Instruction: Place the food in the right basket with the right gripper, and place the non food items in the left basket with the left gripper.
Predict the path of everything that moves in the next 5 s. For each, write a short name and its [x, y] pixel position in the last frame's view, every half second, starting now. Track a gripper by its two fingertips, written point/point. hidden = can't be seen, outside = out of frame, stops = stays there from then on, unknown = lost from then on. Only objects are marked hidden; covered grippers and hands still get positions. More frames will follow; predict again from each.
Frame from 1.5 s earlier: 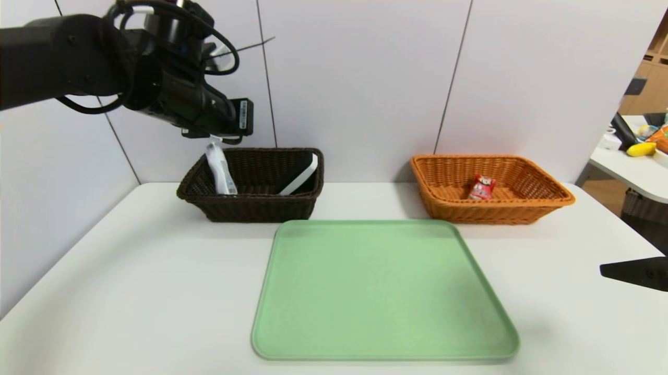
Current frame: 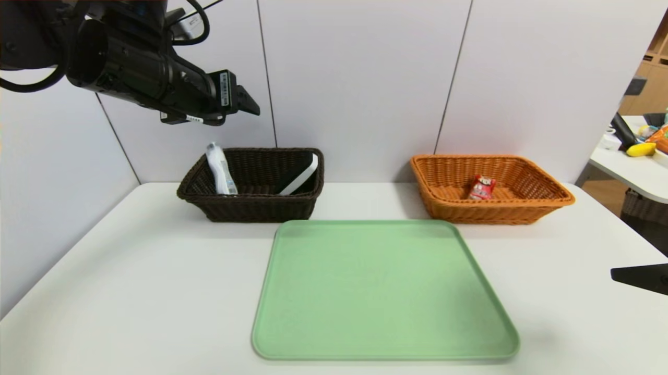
robot's left gripper: [216, 117]/[255, 109] [191, 120]/[242, 113] [122, 111]/[191, 104] outside/[88, 135] outside outside outside outside outside outside outside
robot's right gripper: [618, 282]/outside [621, 280]/outside [646, 286]/outside outside outside outside outside outside outside outside outside

